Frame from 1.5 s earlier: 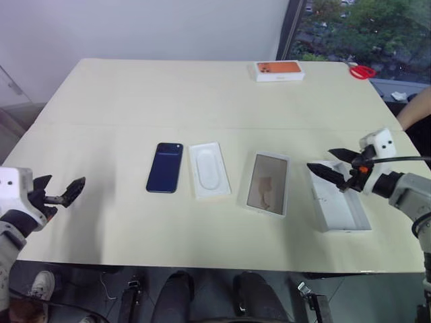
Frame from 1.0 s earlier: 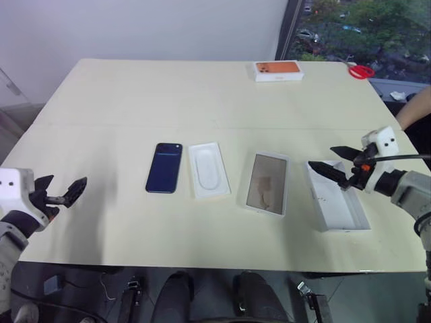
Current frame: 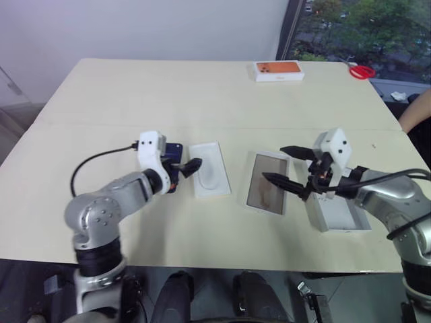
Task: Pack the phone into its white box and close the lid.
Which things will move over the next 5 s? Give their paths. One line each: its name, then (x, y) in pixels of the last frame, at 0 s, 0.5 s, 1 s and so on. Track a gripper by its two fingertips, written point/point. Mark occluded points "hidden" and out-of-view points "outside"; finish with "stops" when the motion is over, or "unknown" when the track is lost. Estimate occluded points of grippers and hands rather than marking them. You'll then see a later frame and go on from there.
white insert tray: (209, 170) (211, 169) (213, 169) (217, 164) (223, 153) (266, 171) (267, 177) (268, 180) stops
left gripper: (201, 160)/(185, 167) (206, 165)/(194, 170) (211, 171)/(202, 173) (211, 173)/(207, 173) (213, 158)/(210, 159) (254, 172)/(252, 173) (255, 177)/(253, 178) (268, 176)/(249, 178) (214, 153)/(199, 158) (213, 175)/(195, 154) (212, 182)/(195, 159)
right gripper: (262, 174)/(279, 149) (263, 182)/(279, 157) (263, 191)/(279, 164) (265, 193)/(279, 167) (278, 189)/(295, 163) (307, 190)/(328, 165) (306, 188)/(327, 163) (300, 189)/(320, 164) (283, 173)/(293, 161) (272, 163)/(273, 161) (275, 169)/(276, 167)

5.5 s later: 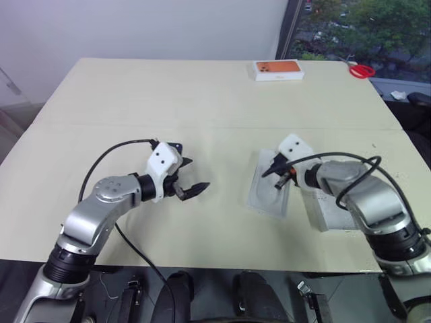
dark blue phone: (165, 168) (165, 168) (163, 168) (161, 168) (164, 168) (173, 168) (179, 169) (179, 169) (176, 168) (173, 166) (172, 166)
white box base with brown interior: (269, 184) (269, 184) (265, 183) (261, 182) (262, 182) stops
left gripper: (210, 183)/(193, 160) (202, 182)/(184, 161) (180, 173)/(165, 164) (157, 164)/(147, 166) (163, 166)/(152, 170) (173, 166)/(161, 172) (178, 165)/(167, 171) (179, 165)/(168, 171) (182, 166)/(169, 171) (182, 167)/(171, 172) (176, 168)/(170, 172)
right gripper: (271, 168)/(272, 166) (262, 164)/(263, 162) (232, 167)/(234, 165) (203, 170)/(204, 167) (179, 177)/(180, 174) (171, 178)/(172, 175) (177, 174)/(178, 171) (185, 175)/(187, 170) (186, 179)/(189, 174) (183, 179)/(185, 174) (183, 180)/(185, 175)

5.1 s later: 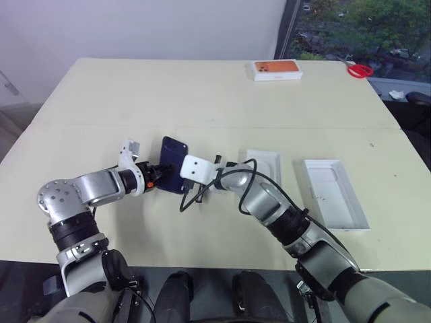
dark blue phone: (172, 166) (175, 164) (209, 165) (254, 169) (259, 175) (264, 179) (268, 179) (267, 181) (266, 182) (269, 184) (269, 184)
left gripper: (174, 168)/(170, 172) (173, 168)/(169, 170) (206, 169)/(202, 172) (250, 174)/(246, 176) (257, 178)/(253, 180) (267, 179)/(255, 182) (272, 181)/(253, 184) (252, 186)/(242, 188) (238, 192)/(237, 193) (252, 203)/(251, 205) (240, 199)/(239, 200)
right gripper: (182, 180)/(185, 175) (199, 175)/(201, 170) (247, 164)/(248, 161) (297, 167)/(299, 165) (307, 166)/(309, 164) (307, 166)/(308, 164) (302, 169)/(303, 167) (295, 179)/(297, 177) (290, 187)/(291, 185) (290, 192)/(290, 190) (297, 193)/(304, 183)

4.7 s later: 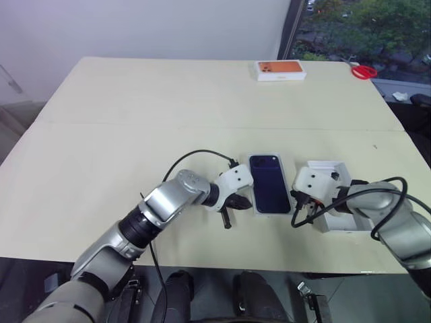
white box lid with blue phone picture: (338, 196) (338, 196) (338, 196) (327, 179) (267, 156) (231, 163) (239, 173) (253, 178) (258, 181) (258, 181) (265, 181)
left gripper: (253, 205)/(251, 206) (232, 194)/(231, 196) (224, 196)/(223, 198) (224, 198)/(222, 199) (209, 182)/(208, 184) (198, 175)/(197, 177) (219, 174)/(217, 176) (251, 173)/(250, 175) (220, 174)/(218, 176) (231, 190)/(230, 192) (244, 192)/(243, 194)
right gripper: (290, 193)/(291, 191) (302, 193)/(312, 178) (305, 199)/(319, 187) (304, 185)/(313, 183) (254, 158)/(259, 160) (221, 158)/(226, 161) (243, 151)/(254, 159) (274, 144)/(286, 151) (293, 153)/(296, 152) (289, 172)/(290, 170) (290, 177)/(291, 175)

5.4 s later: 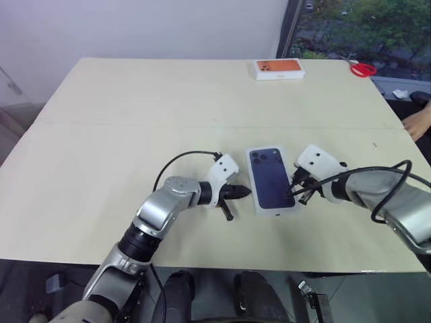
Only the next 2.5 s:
left gripper: (252, 191)/(251, 192) (246, 182)/(245, 183) (254, 163)/(253, 165) (259, 160)/(257, 162) (198, 161)/(197, 163) (122, 162)/(121, 164)
right gripper: (292, 178)/(294, 176) (296, 179)/(297, 177) (291, 191)/(293, 189) (285, 201)/(287, 199) (290, 180)/(292, 178) (298, 151)/(299, 149)

